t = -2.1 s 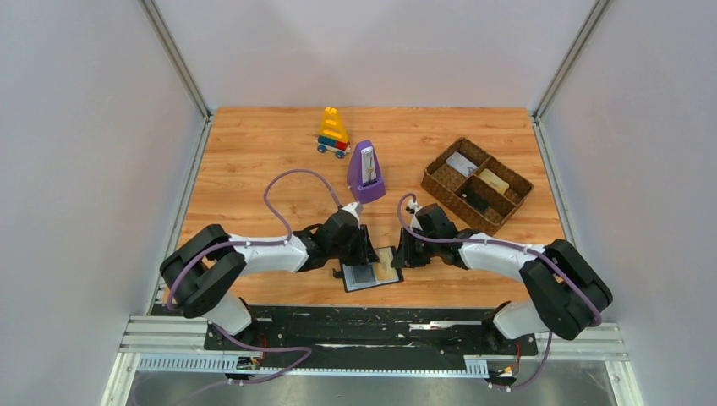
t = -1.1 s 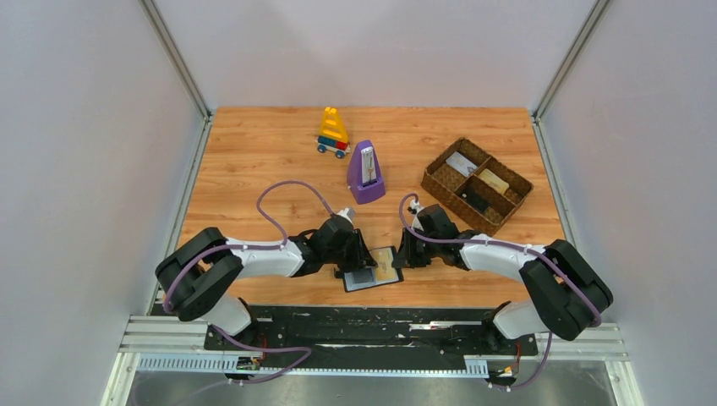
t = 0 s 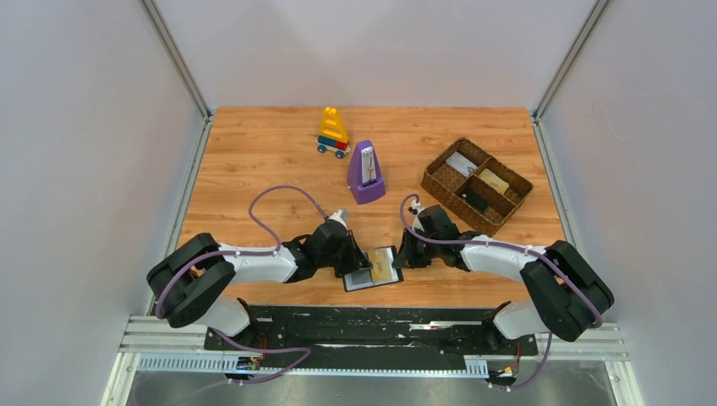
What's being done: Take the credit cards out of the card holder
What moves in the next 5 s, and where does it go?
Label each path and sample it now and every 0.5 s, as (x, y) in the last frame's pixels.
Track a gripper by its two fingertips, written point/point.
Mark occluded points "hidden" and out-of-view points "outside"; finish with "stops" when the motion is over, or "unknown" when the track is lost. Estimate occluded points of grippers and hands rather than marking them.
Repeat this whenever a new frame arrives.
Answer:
gold credit card: (379, 265) (365, 265) (358, 265) (356, 266) (356, 266) (355, 265) stops
robot's left gripper: (372, 265)/(372, 265) (358, 262)/(358, 262) (349, 257)/(349, 257) (339, 261)/(344, 259) (332, 257)/(344, 254) (343, 252)/(352, 250) (346, 249)/(353, 248) (349, 246)/(349, 246) (348, 246)/(348, 246) (345, 241)/(345, 241) (339, 256)/(341, 256)
robot's right gripper: (394, 265)/(394, 265) (394, 264)/(395, 264) (390, 255)/(395, 255) (375, 259)/(381, 259) (365, 261)/(370, 261) (365, 261)/(367, 262) (362, 261)/(364, 261) (363, 261)/(365, 261) (359, 253)/(368, 252) stops

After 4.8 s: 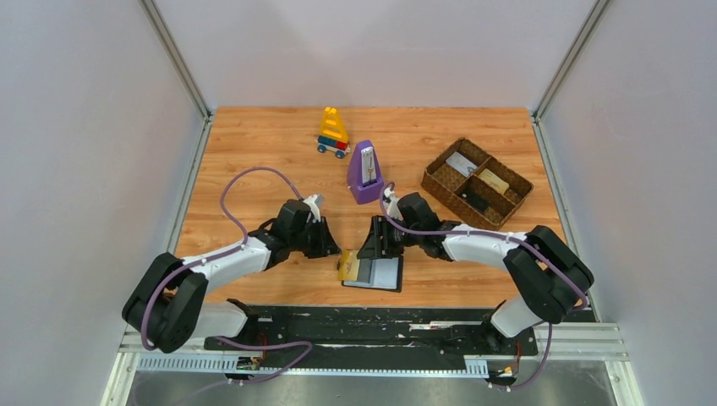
gold credit card: (350, 266) (350, 266) (351, 266) (362, 266) (365, 270) (365, 273) (367, 260) (370, 241) (374, 223) (373, 219) (426, 170)
robot's left gripper: (339, 252)/(341, 251) (342, 258)/(343, 258) (343, 260)/(345, 260) (340, 238)/(350, 238) (347, 247)/(356, 250) (357, 257)/(362, 259) (362, 252)/(362, 252) (363, 219)/(363, 219) (363, 213)/(363, 213) (357, 214)/(360, 212) (335, 218)/(356, 215)
robot's right gripper: (358, 255)/(367, 256) (356, 257)/(363, 258) (357, 256)/(357, 256) (366, 248)/(366, 248) (367, 259)/(367, 259) (366, 259)/(366, 259) (367, 243)/(379, 237) (383, 227)/(396, 228) (384, 225)/(388, 226) (385, 223)/(385, 223) (438, 174)/(438, 174)

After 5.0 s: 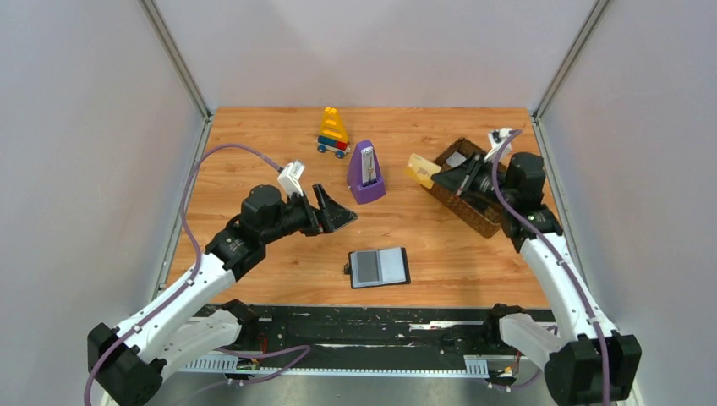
gold credit card: (422, 170) (483, 165) (500, 167) (496, 172) (493, 175) stops
robot's left gripper: (336, 218)/(356, 215) (316, 220)/(343, 224) (292, 221)/(324, 226) (287, 218)/(319, 224) (286, 217)/(318, 223) (286, 217)/(318, 223) (286, 217)/(318, 223) (287, 217)/(320, 223) (302, 225)/(331, 230) (323, 252)/(348, 254) (335, 261)/(356, 261)
robot's right gripper: (434, 176)/(434, 176) (505, 161)/(505, 161) (511, 166)/(511, 166) (508, 172)/(508, 172) (503, 175)/(503, 175) (502, 175)/(503, 178) (503, 171)/(505, 175) (506, 170)/(512, 179) (494, 165)/(501, 173) (422, 205)/(432, 209) (389, 246)/(401, 247)

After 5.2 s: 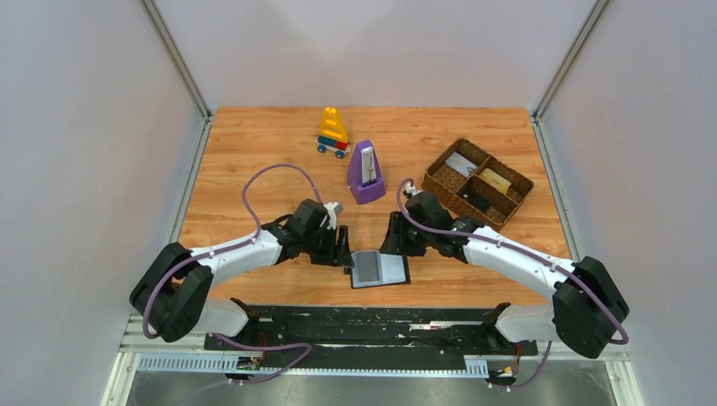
robot's right gripper: (382, 251)/(394, 251) (369, 259)/(388, 260) (363, 264)/(382, 263) (360, 266)/(377, 265) (362, 262)/(379, 262) (363, 261)/(380, 260) (359, 263)/(376, 262) (359, 267)/(376, 266) (360, 267)/(376, 266) (365, 265)/(379, 264) (358, 268)/(375, 267)

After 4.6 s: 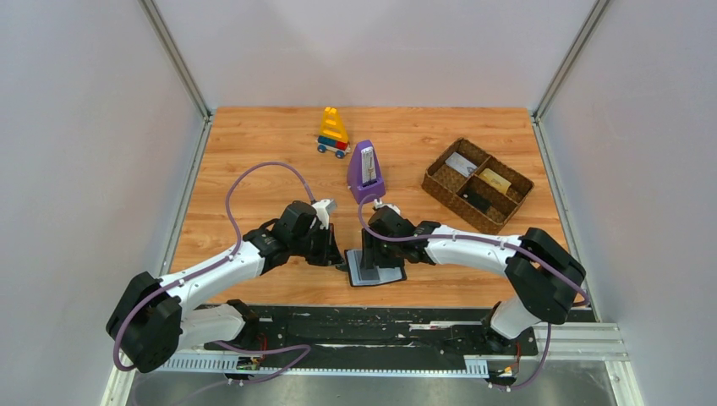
black card holder: (375, 266) (375, 266) (375, 267) (374, 267) (372, 267) (372, 267) (374, 264) (368, 265) (361, 267) stops
robot's left gripper: (344, 262)/(344, 262) (344, 262)/(344, 262) (344, 262)/(344, 262) (344, 262)/(344, 262) (344, 262)/(344, 262) (344, 262)/(344, 262) (342, 262)/(342, 262) (334, 265)/(334, 265) (326, 255)/(337, 256) (353, 253)/(362, 253) (359, 258)/(367, 257)
robot's right gripper: (363, 266)/(379, 265) (358, 269)/(376, 268) (362, 268)/(376, 267) (360, 267)/(375, 266) (358, 272)/(374, 271) (359, 271)/(374, 270) (366, 266)/(382, 266) (376, 262)/(392, 261) (385, 261)/(394, 261) (378, 254)/(383, 255) (381, 261)/(382, 261)

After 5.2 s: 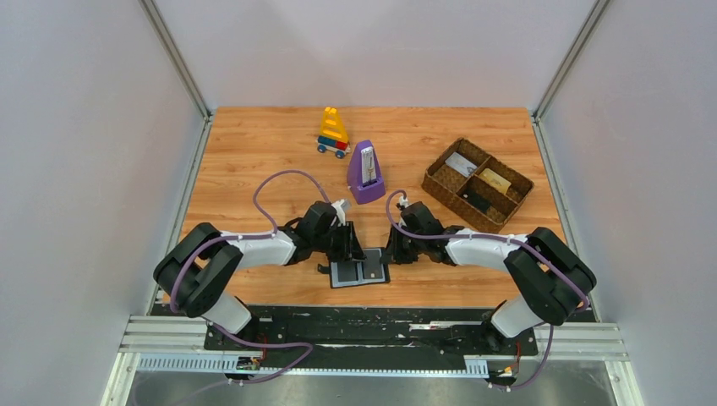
black credit card: (372, 265) (372, 265) (370, 264) (370, 264) (368, 264) (365, 264) (363, 266) (366, 267) (360, 266) (353, 264) (353, 265)
robot's left gripper: (361, 259)/(368, 258) (363, 261)/(364, 261) (364, 258)/(364, 258) (363, 260)/(364, 259) (362, 259)/(362, 259) (356, 259)/(356, 259) (357, 260)/(357, 260) (360, 261)/(360, 261) (355, 259)/(355, 259) (348, 256)/(348, 256) (346, 255)/(346, 255)

